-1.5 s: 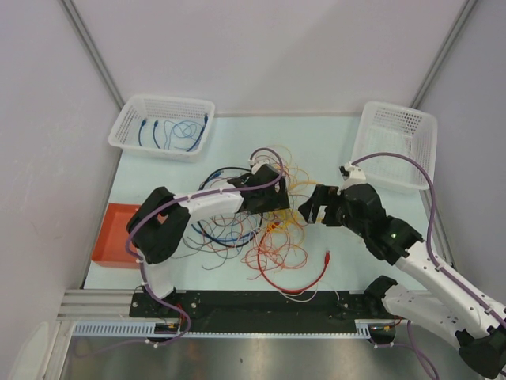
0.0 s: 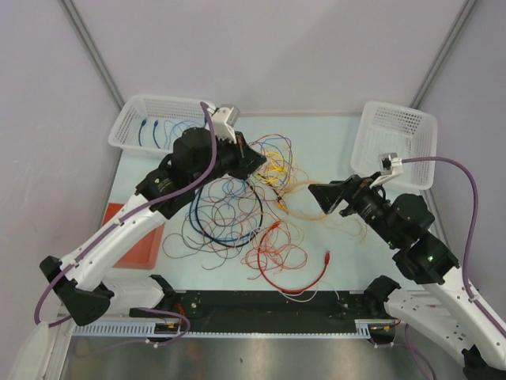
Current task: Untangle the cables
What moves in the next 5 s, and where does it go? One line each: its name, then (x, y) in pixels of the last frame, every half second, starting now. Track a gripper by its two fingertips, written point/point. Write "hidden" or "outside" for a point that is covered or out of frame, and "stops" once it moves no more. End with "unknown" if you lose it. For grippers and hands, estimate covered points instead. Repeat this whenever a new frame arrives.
thin blue wire: (259, 169) (259, 175) (259, 180) (262, 185) (281, 195) (306, 200) (297, 192) (295, 190) (291, 190) (261, 183) (198, 126)
thin yellow-orange wire: (274, 170) (272, 178) (271, 185) (270, 194) (267, 215) (263, 230) stops
coiled bright yellow wire: (273, 169) (271, 176) (269, 184) (268, 193) (265, 215) (260, 232) stops
thin dark red wire: (263, 176) (263, 181) (263, 186) (263, 190) (265, 199) (269, 209) stops
robot's left gripper: (265, 158)/(265, 158) (265, 172)/(265, 172) (263, 175)/(263, 175) (263, 181)/(263, 181) (240, 177)/(262, 183) (231, 177)/(255, 181) (259, 185)/(275, 202) (287, 185)/(302, 207) (306, 201)/(306, 201) (277, 158)/(277, 158) (205, 100)/(205, 100)
robot's right gripper: (310, 184)/(330, 181) (300, 173)/(309, 171) (294, 173)/(303, 173) (286, 172)/(295, 171) (305, 165)/(305, 165) (317, 162)/(317, 162) (310, 156)/(310, 156) (303, 160)/(303, 160) (302, 161)/(302, 161) (309, 169)/(330, 172) (322, 177)/(345, 179)

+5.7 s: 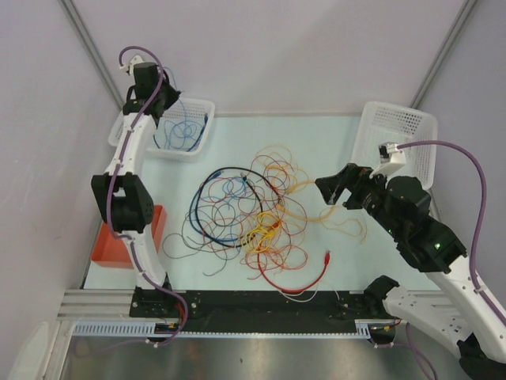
thin blue wire: (177, 113) (179, 134) stops
thin yellow-orange wire: (263, 230) (263, 230) (263, 230) (263, 231) (263, 232) (256, 188) (253, 158) (262, 167) (271, 178) (276, 181) (285, 178)
robot's left gripper: (176, 94)/(176, 94) (164, 113)/(183, 95) (207, 165)/(234, 160) (257, 215)/(281, 223) (254, 229)/(272, 233) (258, 214)/(258, 214) (241, 146)/(241, 146) (260, 168)/(260, 168) (270, 180)/(270, 180) (273, 184)/(273, 184) (253, 168)/(274, 183)
robot's right gripper: (318, 179)/(343, 180) (314, 181)/(340, 182) (314, 195)/(339, 197) (315, 212)/(341, 215) (324, 202)/(348, 205) (321, 200)/(346, 203) (316, 195)/(338, 196) (306, 185)/(323, 180) (293, 184)/(306, 177) (281, 183)/(294, 175) (297, 170)/(297, 170)

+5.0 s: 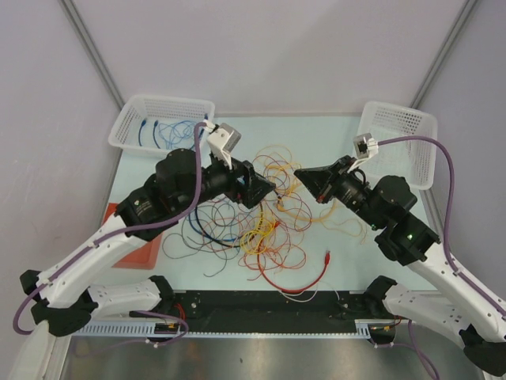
thin yellow-orange wire: (285, 178) (291, 173) (292, 171) (293, 173) (284, 168) (211, 142) (184, 166) (146, 192) (131, 208) (132, 211) (139, 193)
robot's left gripper: (252, 168)/(274, 183) (229, 175)/(254, 185) (249, 182)/(270, 197) (267, 182)/(281, 193) (261, 178)/(261, 178) (190, 108)/(190, 108) (154, 156)/(154, 156) (124, 195)/(124, 195) (99, 205)/(99, 205) (77, 190)/(77, 190) (98, 175)/(98, 175)
robot's right gripper: (297, 170)/(297, 170) (302, 164)/(302, 164) (304, 160)/(304, 160) (304, 162)/(304, 162) (314, 164)/(320, 162) (321, 169)/(343, 165) (317, 173)/(340, 169) (311, 178)/(333, 175) (307, 181)/(329, 178) (305, 181)/(327, 178) (299, 186)/(321, 182)

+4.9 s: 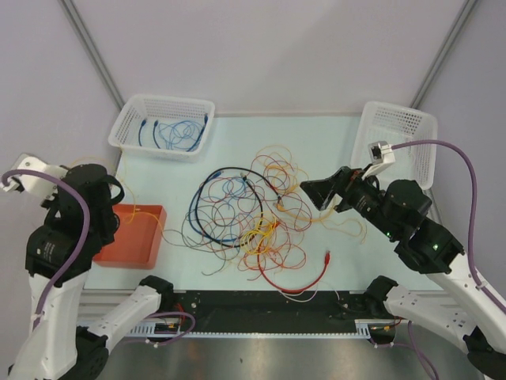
thin yellow-orange wire: (126, 198) (211, 165) (223, 174) (230, 180) (183, 171) (134, 196) (128, 213) (134, 217) (129, 219) (131, 222) (129, 225)
robot's left gripper: (81, 177)/(81, 177) (186, 149)/(186, 149) (213, 150)/(213, 150) (241, 179)/(241, 179) (157, 156)/(157, 156) (100, 193)/(100, 193) (88, 192)/(88, 192) (85, 189)/(85, 189) (101, 219)/(101, 219) (126, 234)/(126, 234) (121, 251)/(132, 228)
robot's right gripper: (302, 183)/(324, 179) (290, 193)/(313, 189) (289, 194)/(311, 190) (291, 194)/(313, 190) (292, 194)/(315, 190) (290, 196)/(312, 191) (293, 198)/(315, 193) (290, 200)/(313, 195) (291, 202)/(314, 196) (293, 202)/(315, 197) (287, 203)/(309, 198)

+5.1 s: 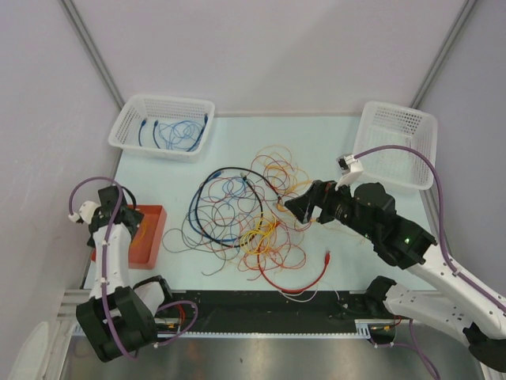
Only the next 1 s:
robot's left gripper: (120, 252)/(133, 226) (168, 205)/(188, 186) (220, 223)/(246, 218)
robot's right gripper: (287, 202)/(309, 197) (281, 203)/(304, 199) (286, 221)/(311, 216)

